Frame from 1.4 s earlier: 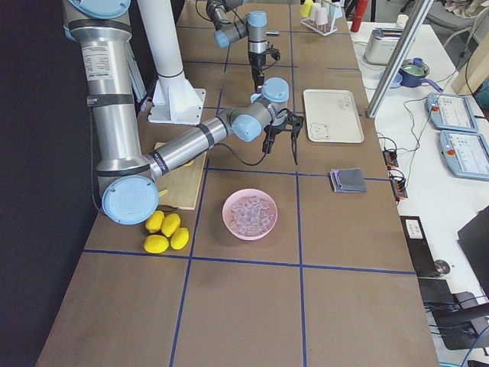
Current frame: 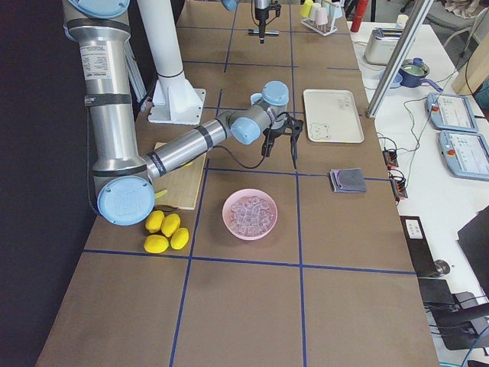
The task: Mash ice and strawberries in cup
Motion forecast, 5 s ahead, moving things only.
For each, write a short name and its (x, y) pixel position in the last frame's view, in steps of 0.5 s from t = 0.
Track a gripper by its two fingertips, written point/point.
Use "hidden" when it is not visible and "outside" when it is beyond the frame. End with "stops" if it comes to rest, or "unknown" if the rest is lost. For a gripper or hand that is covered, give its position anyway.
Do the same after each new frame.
metal muddler with black tip: (264, 32) (264, 32) (264, 32) (264, 32) (264, 32) (264, 33) (264, 34) (265, 35) (265, 42) (262, 59) (263, 70)
robot's left gripper: (264, 37)/(262, 43) (268, 17)/(266, 23) (274, 22)/(274, 28) (275, 25)/(275, 31) (273, 29)/(274, 35) (271, 33)/(271, 38) (272, 36)/(272, 38) (279, 33)/(278, 34) (274, 44)/(271, 45) (274, 54)/(270, 56) (273, 65)/(269, 68)

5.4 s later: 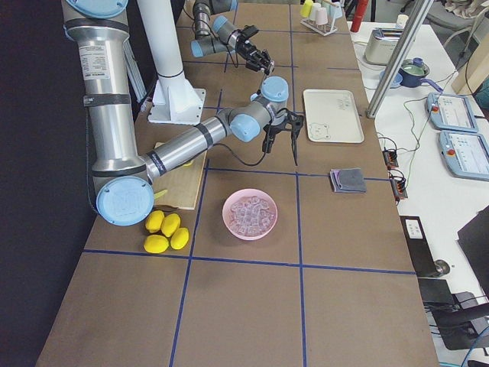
metal muddler with black tip: (264, 79) (264, 83) (263, 88) (262, 81) (262, 71) (265, 63) (269, 54) (266, 39) (263, 29) stops
robot's left gripper: (274, 70)/(270, 73) (273, 76)/(269, 79) (271, 80)/(267, 83) (270, 81)/(266, 84) (271, 65)/(267, 67) (271, 48)/(267, 51) (280, 50)/(277, 53) (280, 35)/(279, 38) (273, 29)/(273, 32) (268, 32)/(268, 34) (267, 32)/(267, 35)
robot's right gripper: (275, 132)/(268, 151) (276, 132)/(268, 151) (276, 133)/(268, 151) (276, 133)/(268, 152) (276, 134)/(268, 152) (277, 136)/(269, 154) (280, 139)/(272, 158) (278, 144)/(271, 163) (276, 156)/(269, 176) stops

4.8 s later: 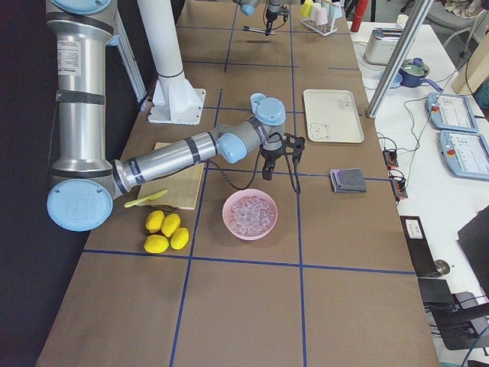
robot's left gripper: (267, 32)/(267, 35) (268, 31)/(268, 33) (269, 31)/(269, 34) (270, 32)/(269, 35) (270, 32)/(270, 35) (271, 28)/(270, 36) (275, 16)/(275, 24) outside/(273, 1) outside stops
robot's right gripper: (275, 157)/(269, 178) (275, 157)/(269, 178) (275, 157)/(269, 178) (275, 157)/(269, 178) (275, 157)/(269, 177) (275, 157)/(269, 177) (278, 157)/(272, 178) (274, 188)/(271, 213) (260, 237)/(260, 265) (264, 238)/(264, 267) (263, 241)/(265, 269)

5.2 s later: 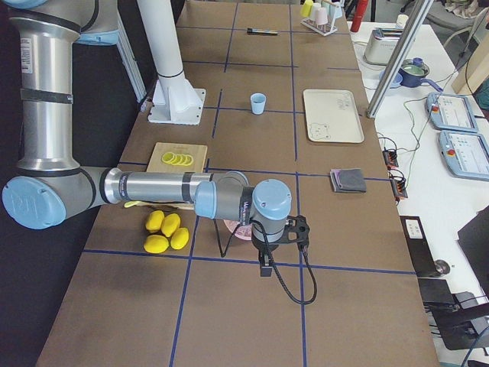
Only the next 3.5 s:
robot's right gripper: (263, 241)/(264, 269) (261, 238)/(262, 267) (263, 235)/(264, 263) (264, 231)/(265, 260) (264, 230)/(267, 258) (262, 230)/(264, 259) (262, 226)/(265, 254) (262, 225)/(266, 252)

